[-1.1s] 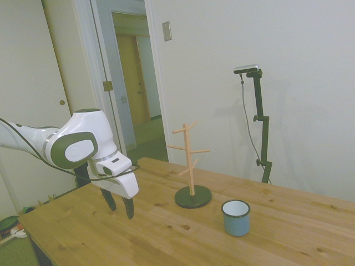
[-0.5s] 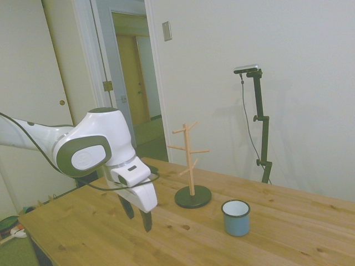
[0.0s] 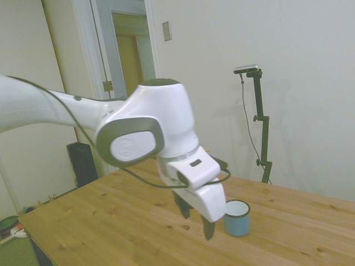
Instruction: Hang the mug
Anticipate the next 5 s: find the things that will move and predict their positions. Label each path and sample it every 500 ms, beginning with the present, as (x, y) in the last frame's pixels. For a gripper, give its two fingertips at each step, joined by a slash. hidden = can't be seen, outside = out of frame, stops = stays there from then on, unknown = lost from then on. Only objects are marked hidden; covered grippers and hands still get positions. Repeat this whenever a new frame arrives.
blue mug: (236, 218) (236, 218) (236, 218) (236, 218) (236, 218) (236, 218) (234, 217) (231, 212) (230, 200) (220, 169) (205, 156)
gripper: (201, 238)/(181, 218) (245, 221)/(223, 203) (257, 223)/(236, 205) (254, 225)/(234, 209) (251, 230)/(231, 214) (249, 229)/(232, 215) (246, 225)/(235, 216) (240, 218)/(238, 216) (238, 200)/(238, 200) (227, 162)/(227, 162) (212, 149)/(211, 149)

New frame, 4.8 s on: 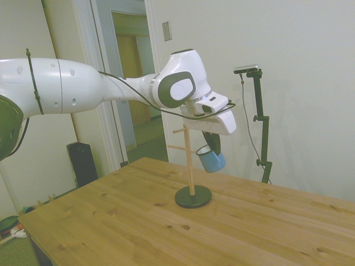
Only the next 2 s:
blue mug: (211, 158) (200, 154) (196, 155) (191, 159) (192, 163)
gripper: (218, 152)/(217, 152) (205, 147)/(205, 147) (203, 149)/(202, 149) (193, 148)/(193, 148) (192, 150)/(189, 150)

